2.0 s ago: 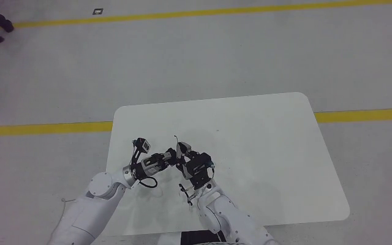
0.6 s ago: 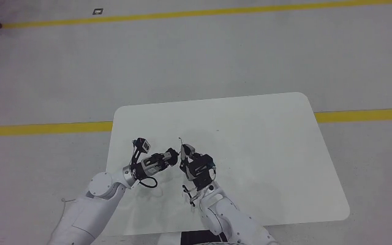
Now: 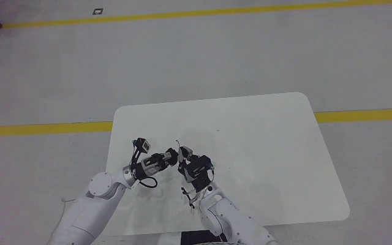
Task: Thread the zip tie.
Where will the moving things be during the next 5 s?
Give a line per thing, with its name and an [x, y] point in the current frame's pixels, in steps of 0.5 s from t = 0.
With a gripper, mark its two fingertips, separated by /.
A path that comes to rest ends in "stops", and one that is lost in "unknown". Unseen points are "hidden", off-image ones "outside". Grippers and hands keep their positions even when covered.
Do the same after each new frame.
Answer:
black zip tie: [179, 149] [176, 150] [175, 151] [177, 152] [178, 153] [176, 153] [176, 153] [176, 153] [176, 153] [175, 153] [168, 157]
robot's right gripper: [179, 147]/[180, 147] [179, 148]/[182, 146] [170, 149]/[183, 142] [177, 146]/[177, 146] [179, 148]/[179, 148] [171, 165]/[198, 148] [178, 168]/[203, 149] [180, 173]/[198, 160] [189, 162]/[189, 169] stops

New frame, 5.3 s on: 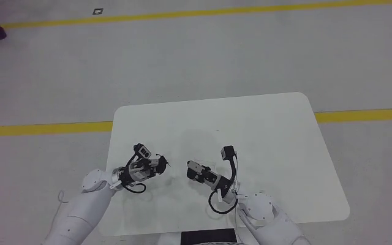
black zip tie: [164, 159] [164, 152] [164, 148] stops
robot's left gripper: [167, 161]/[166, 161] [168, 159]/[167, 158] [168, 153]/[168, 153] stops
robot's right gripper: [189, 162]/[189, 169] [189, 162]/[189, 169] [189, 162]/[189, 169] [189, 162]/[189, 169] [191, 159]/[184, 175] [190, 151]/[176, 173] [185, 151]/[170, 174] [176, 157]/[170, 166] [173, 156]/[168, 164] [172, 156]/[170, 160] [172, 158]/[172, 158]

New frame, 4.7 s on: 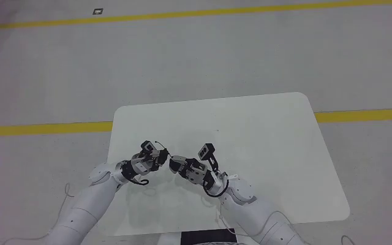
black zip tie: [165, 149] [166, 150] [170, 154] [174, 155] [176, 155] [177, 155] [178, 156] [178, 155] [179, 156] [177, 159] [171, 161]
robot's right gripper: [172, 157]/[170, 159] [172, 158]/[172, 158] [177, 157]/[176, 158] [181, 157]/[181, 157] [184, 156]/[184, 156] [186, 157]/[186, 157] [187, 158]/[186, 158] [189, 157]/[188, 158] [190, 156]/[190, 156] [194, 155]/[194, 155] [202, 152]/[202, 152]

